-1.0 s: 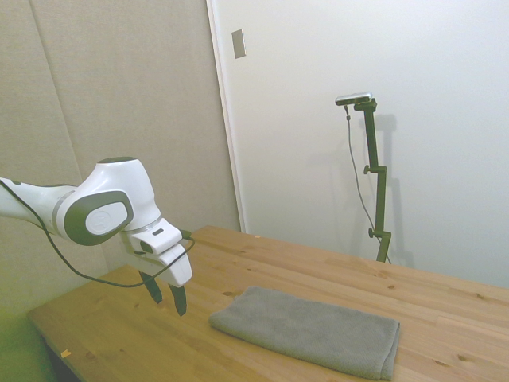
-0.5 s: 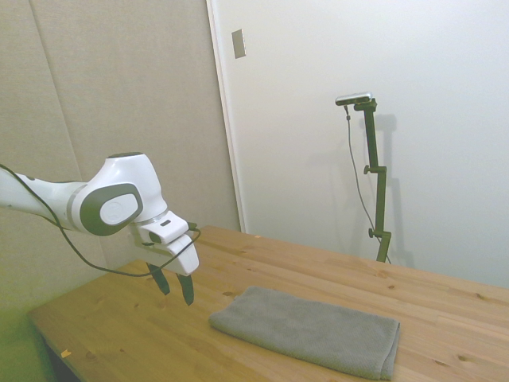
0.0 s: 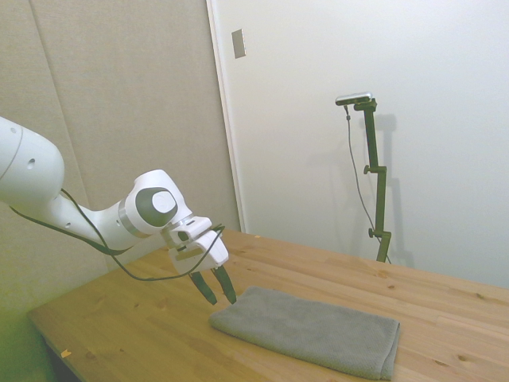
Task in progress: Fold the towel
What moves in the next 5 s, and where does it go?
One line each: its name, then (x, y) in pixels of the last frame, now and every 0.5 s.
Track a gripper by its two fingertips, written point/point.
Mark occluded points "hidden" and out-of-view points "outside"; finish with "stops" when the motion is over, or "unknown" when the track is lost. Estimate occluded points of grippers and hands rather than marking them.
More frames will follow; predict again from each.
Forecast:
gray towel: (309, 330) (309, 330) (309, 330) (309, 330) (310, 331) (312, 331) (315, 332) (317, 333) (320, 334) (321, 330) (322, 325)
gripper: (232, 300)/(215, 301) (233, 291)/(219, 299) (234, 291)/(221, 301) (237, 295)/(223, 304) (242, 297)/(228, 306) (255, 303)/(241, 311) (259, 303)/(244, 311) (257, 307)/(246, 313) (253, 311)/(250, 312) (252, 310)/(252, 310) (256, 290)/(256, 290)

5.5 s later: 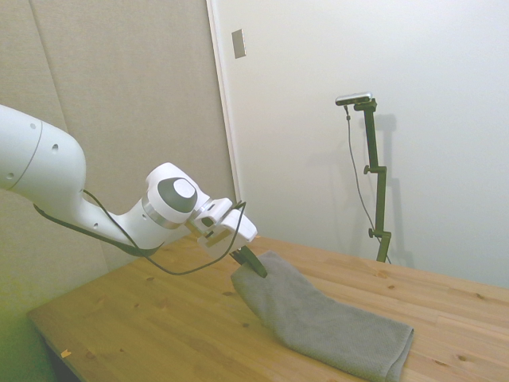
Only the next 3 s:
gray towel: (323, 320) (325, 319) (336, 320) (347, 325) (357, 331) (366, 336) (367, 341)
gripper: (263, 275)/(263, 275) (276, 269)/(276, 269) (308, 274)/(308, 274) (331, 289)/(331, 289) (354, 304)/(354, 304) (359, 305)/(355, 303) (365, 307)/(351, 299)

